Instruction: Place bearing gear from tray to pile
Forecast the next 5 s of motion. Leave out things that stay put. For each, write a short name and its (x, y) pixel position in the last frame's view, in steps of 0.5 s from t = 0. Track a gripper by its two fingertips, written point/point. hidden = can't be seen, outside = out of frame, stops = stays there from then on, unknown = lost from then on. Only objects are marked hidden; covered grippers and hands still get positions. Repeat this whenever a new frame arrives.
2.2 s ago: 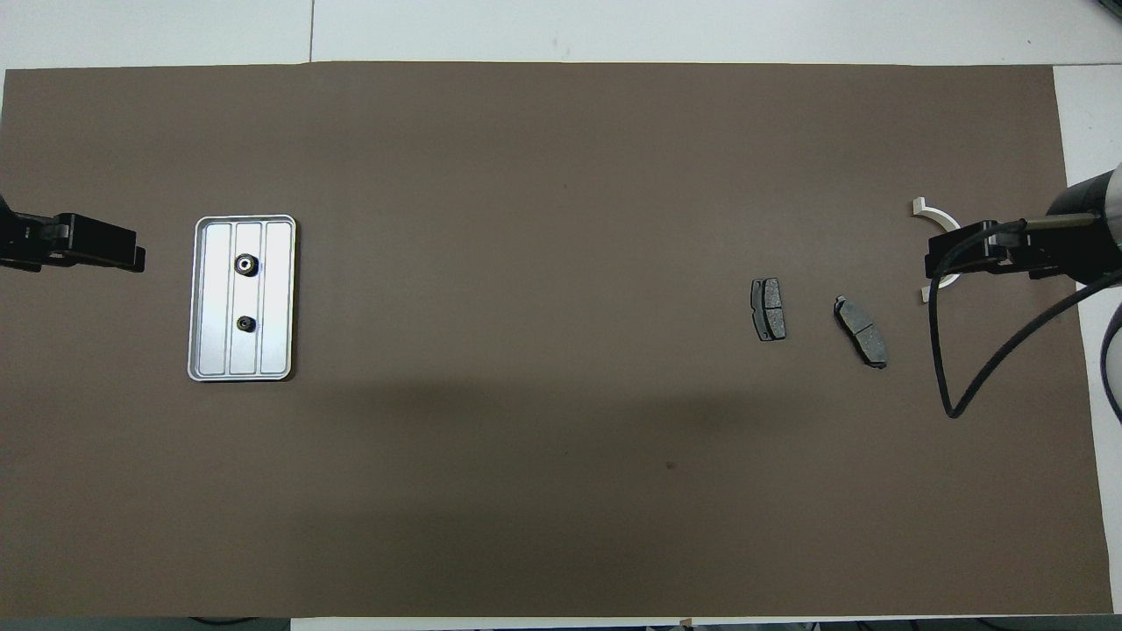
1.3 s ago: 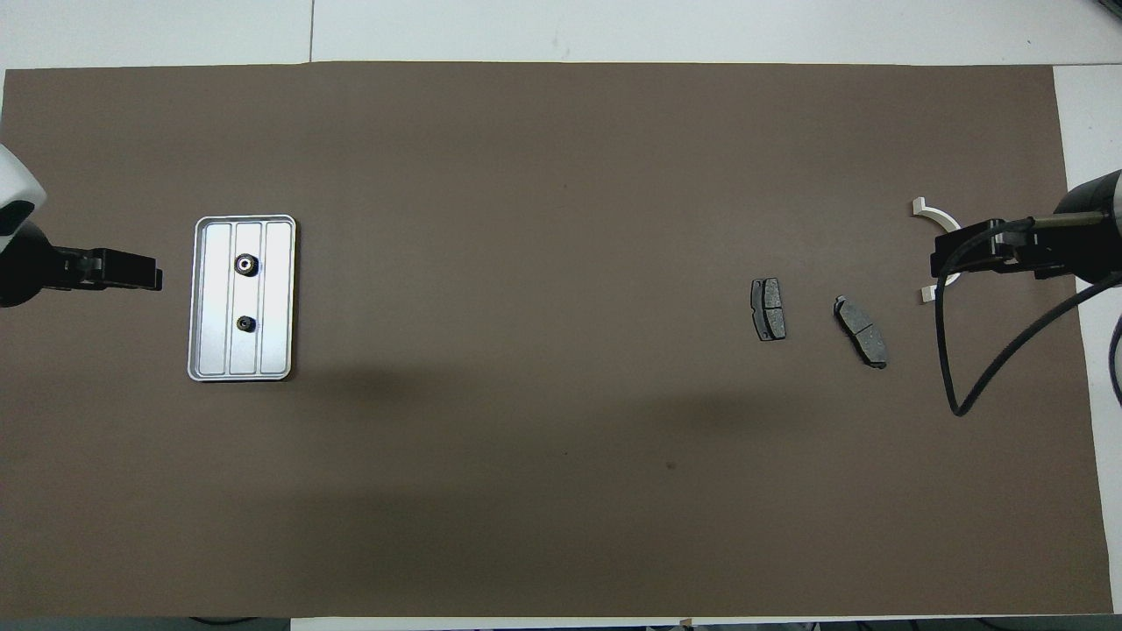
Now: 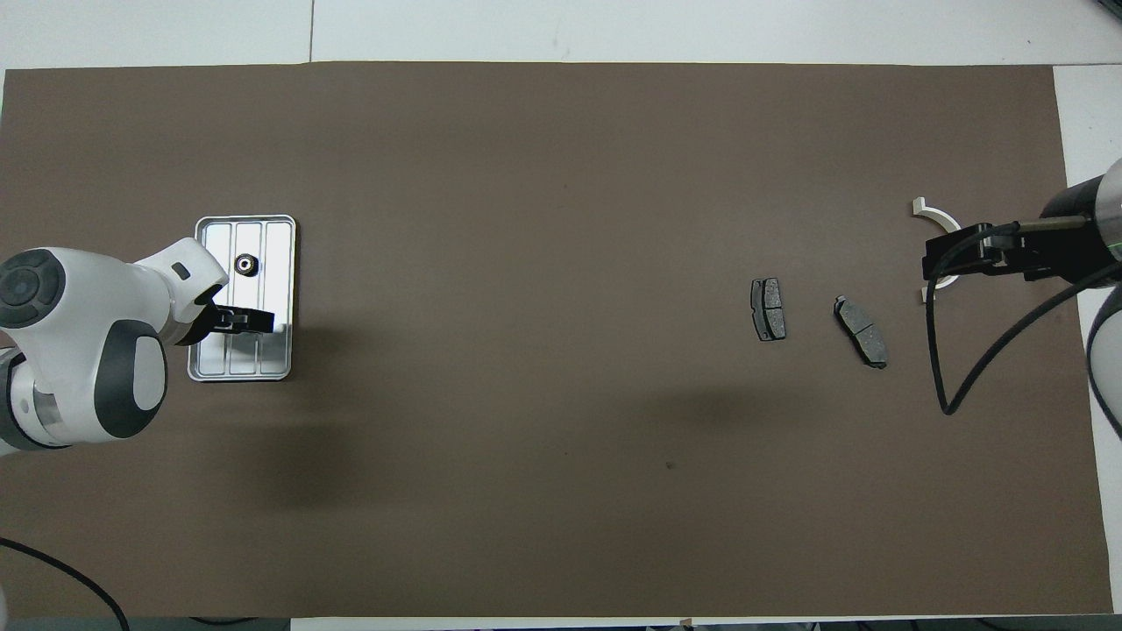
robot's left gripper: (262, 321)/(201, 319) (263, 326)/(215, 324) (256, 320)/(240, 320) (282, 257)/(264, 261) (495, 303)/(478, 309) (521, 312)/(506, 317) (522, 314)/(506, 320) (402, 262)/(325, 276) (160, 230)/(83, 236) (239, 232)/(181, 235) (276, 269)/(221, 272)
robot's right gripper: (1027, 268)/(931, 268) (952, 265)/(872, 263) (912, 255)/(840, 251) (909, 253)/(837, 248) (912, 252)/(841, 247) (919, 252)/(848, 246) (885, 255)/(813, 250) (831, 255)/(762, 251) (701, 287)/(637, 271) (609, 319)/(549, 294) (556, 322)/(500, 297)

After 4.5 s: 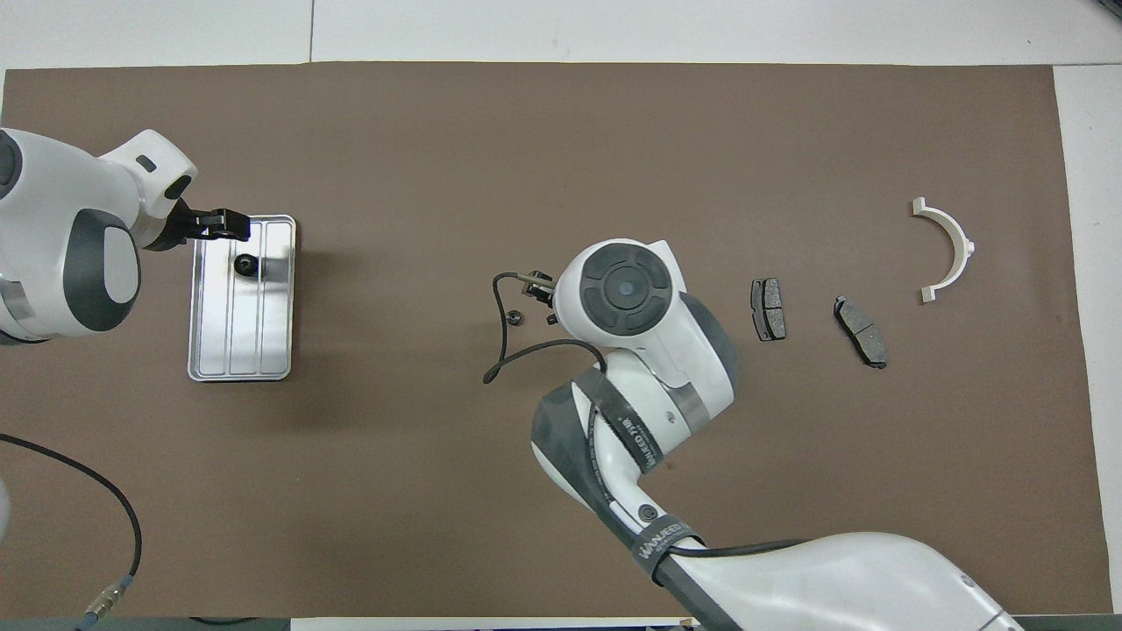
robot's left gripper: (238, 230)/(179, 234) (275, 268)/(220, 271) (278, 272)/(223, 276) (272, 267)/(217, 271) (271, 262)/(216, 266) (266, 261)/(227, 264) (249, 258)/(226, 259) (226, 201)/(199, 208) (534, 278)/(508, 290) (549, 304)/(528, 315) (543, 321)/(522, 332)
robot's right gripper: (613, 318)/(552, 293) (557, 323)/(501, 298) (547, 318)/(491, 294) (545, 328)/(491, 306) (531, 319)/(504, 307) (528, 312)/(514, 306) (591, 279)/(576, 274) (793, 209)/(775, 210) (849, 203)/(833, 207) (831, 201)/(817, 204) (837, 200)/(814, 205)

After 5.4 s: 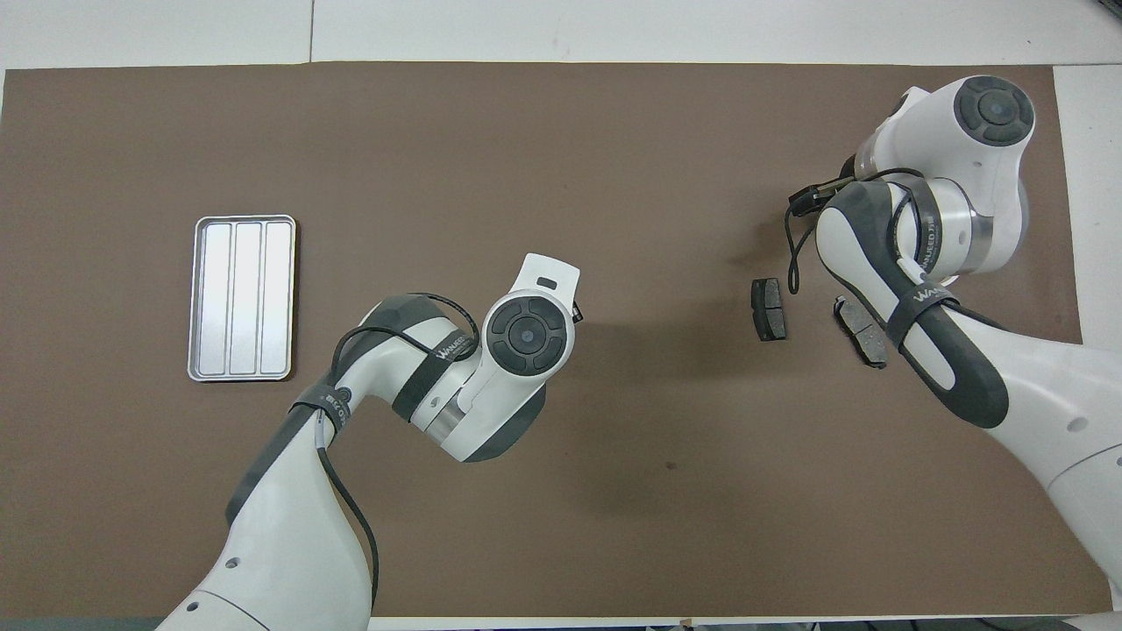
robot's left gripper: (544, 323)/(519, 336) (464, 223)/(393, 259) (33, 111)/outside (52, 222)/outside (111, 252)/(11, 270) (167, 255)/(68, 266) (182, 263)/(84, 272) (205, 262)/(108, 268) stops
robot's right gripper: (860, 192)/(802, 207) (831, 210)/(763, 219) (678, 289)/(611, 266) (570, 353)/(514, 321) (557, 349)/(506, 318) (550, 339)/(518, 320) (553, 329)/(533, 317) (718, 230)/(691, 227) (801, 204)/(777, 206) (780, 200)/(757, 203) (776, 199)/(751, 202)

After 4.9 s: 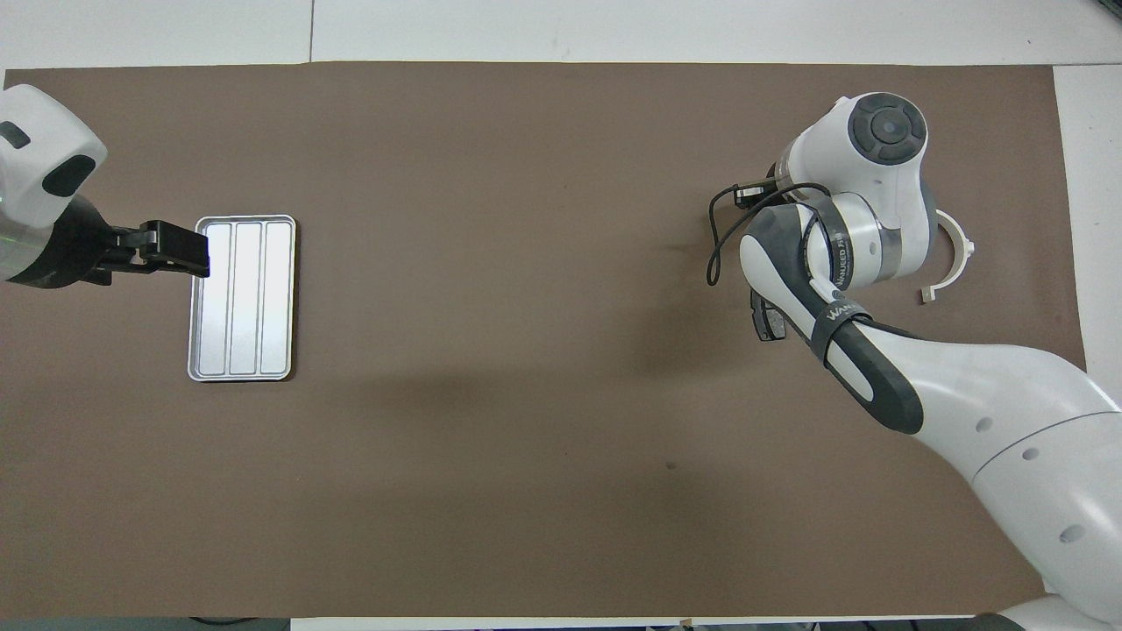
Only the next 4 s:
robot's right gripper: (775, 199)/(753, 201) (796, 193)/(739, 199) (828, 179)/(765, 184) (883, 185)/(814, 187) (1036, 271)/(936, 269) (1059, 328)/(953, 326) stops

